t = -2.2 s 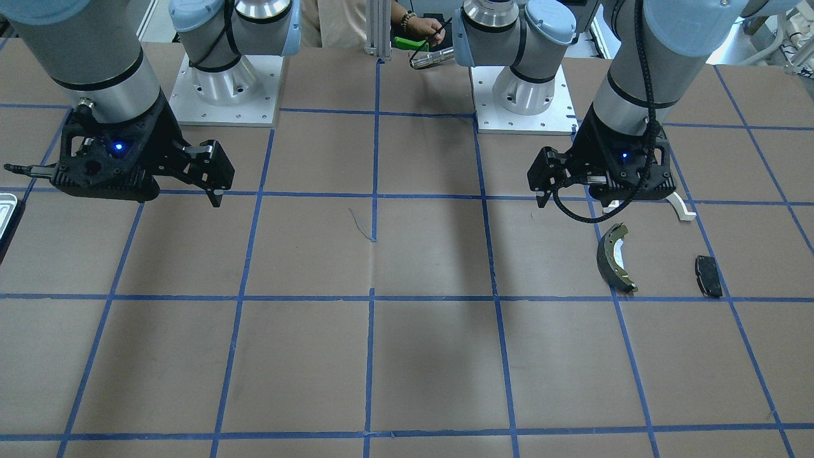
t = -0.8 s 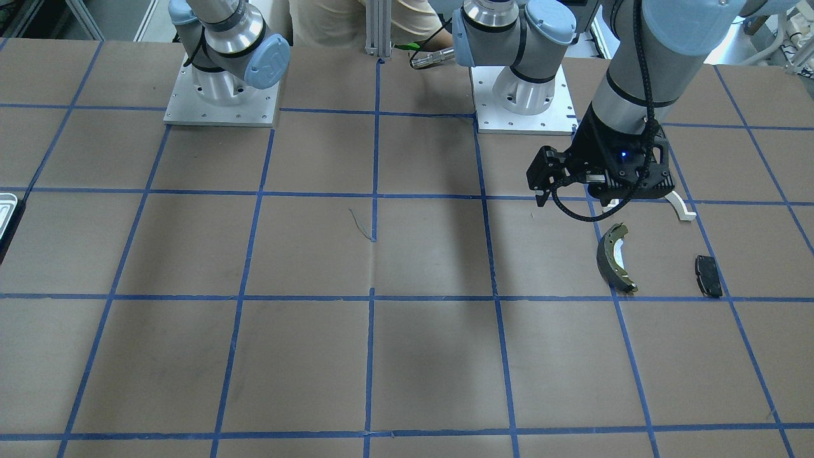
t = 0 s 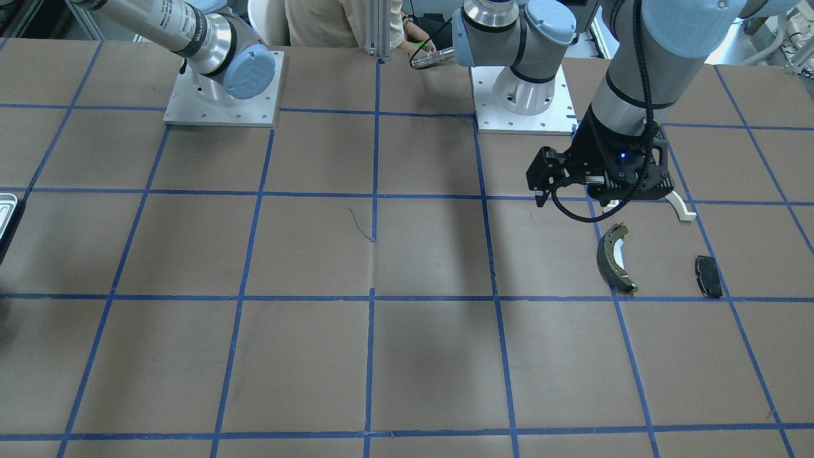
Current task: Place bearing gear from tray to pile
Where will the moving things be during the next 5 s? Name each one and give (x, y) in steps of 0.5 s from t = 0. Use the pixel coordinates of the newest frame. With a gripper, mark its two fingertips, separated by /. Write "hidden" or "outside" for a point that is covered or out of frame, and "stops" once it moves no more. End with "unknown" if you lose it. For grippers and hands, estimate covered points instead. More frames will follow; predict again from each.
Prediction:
robot's left gripper: (595, 203)/(538, 203) (595, 203)/(538, 203) (595, 202)/(538, 203) (595, 203)/(538, 203) (595, 203)/(538, 203) (595, 202)/(538, 203) (595, 203)/(538, 203) (595, 203)/(538, 203) (596, 205)/(540, 206) (577, 223)/(522, 223) (498, 255)/(447, 255)
robot's right gripper: outside outside outside outside outside (100, 311)/(85, 312) (306, 295)/(293, 294) (396, 278)/(384, 277) (391, 283)/(360, 280) (232, 324)/(177, 327) (61, 295)/(0, 317)

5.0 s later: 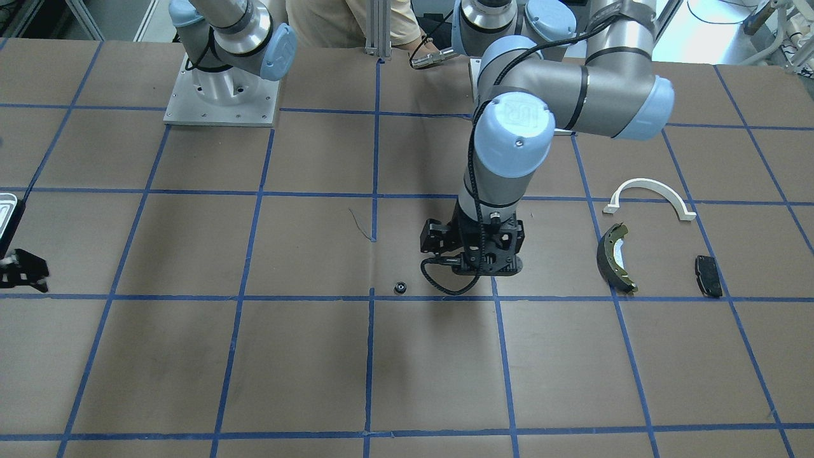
robot's left gripper: (492, 257)/(442, 257) (442, 276)/(395, 274) (426, 286)/(386, 284) (421, 289)/(389, 287) (417, 289)/(392, 288) (410, 289)/(398, 288) (427, 298)/(415, 297) (499, 310)/(486, 308) (616, 306)/(602, 305) (682, 281)/(670, 281) (670, 269)/(659, 269)
robot's right gripper: (51, 291)/outside outside outside outside outside outside outside outside outside outside outside

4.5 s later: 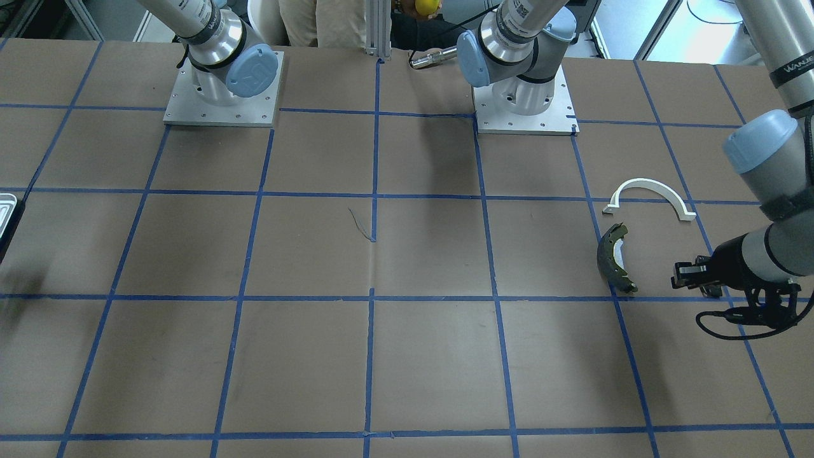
robot's left gripper: (681, 282)/(669, 281) (670, 269)/(659, 269) (662, 267)/(652, 267) (655, 265)/(645, 265) (653, 265)/(643, 265) (656, 264)/(638, 265) (683, 272)/(643, 273) (675, 301)/(626, 302) (580, 313)/(528, 315) (469, 301)/(419, 298) (430, 287)/(385, 284)
robot's right gripper: outside outside (134, 317)/(120, 324) (274, 300)/(261, 304) (372, 272)/(360, 274) (410, 266)/(398, 267) (397, 282)/(350, 284) (276, 273)/(214, 273) (226, 210)/(159, 209) (222, 211)/(157, 210) (221, 216)/(156, 215)

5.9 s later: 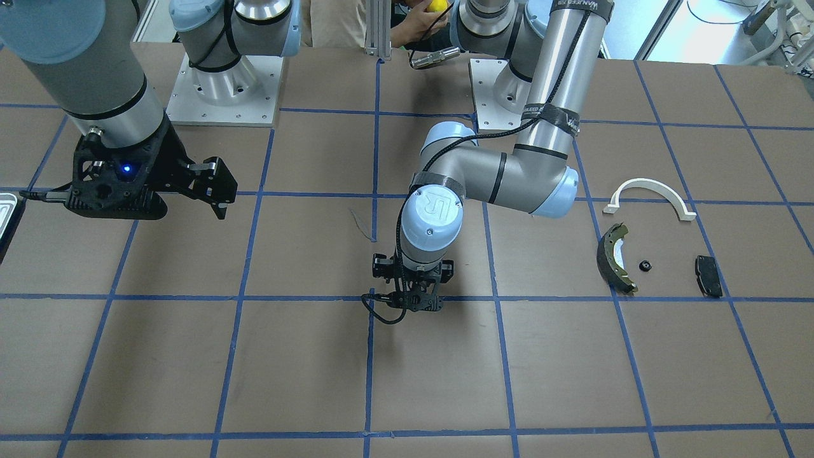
robot's left gripper: (426, 280)/(389, 277) (424, 279)/(390, 276) (421, 279)/(393, 277) (416, 280)/(405, 280) (465, 291)/(454, 291) (596, 302)/(584, 302) (685, 281)/(675, 281) (679, 267)/(671, 268) (661, 267)/(652, 268) stops

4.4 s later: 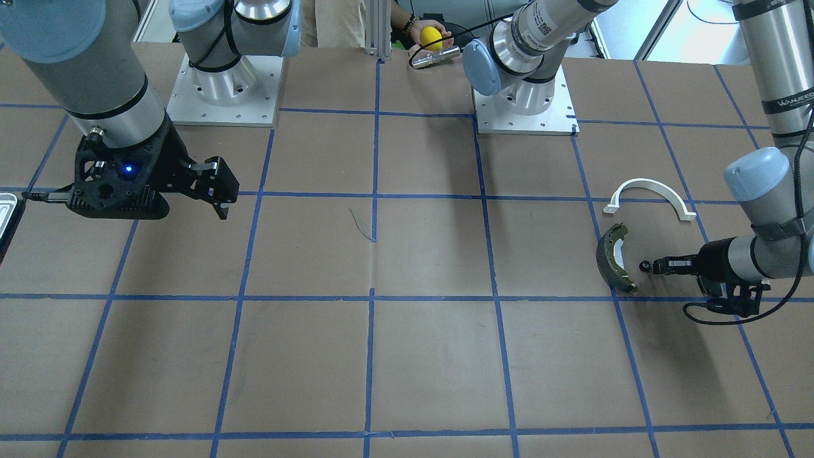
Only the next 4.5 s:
robot's left gripper: (660, 268)/(652, 268) (660, 266)/(652, 266) (661, 266)/(652, 265) (668, 265)/(650, 263) (706, 269)/(673, 267) (717, 275)/(661, 271) (652, 248)/(588, 242) (586, 220)/(525, 211) (589, 189)/(530, 180) (590, 180)/(532, 173)

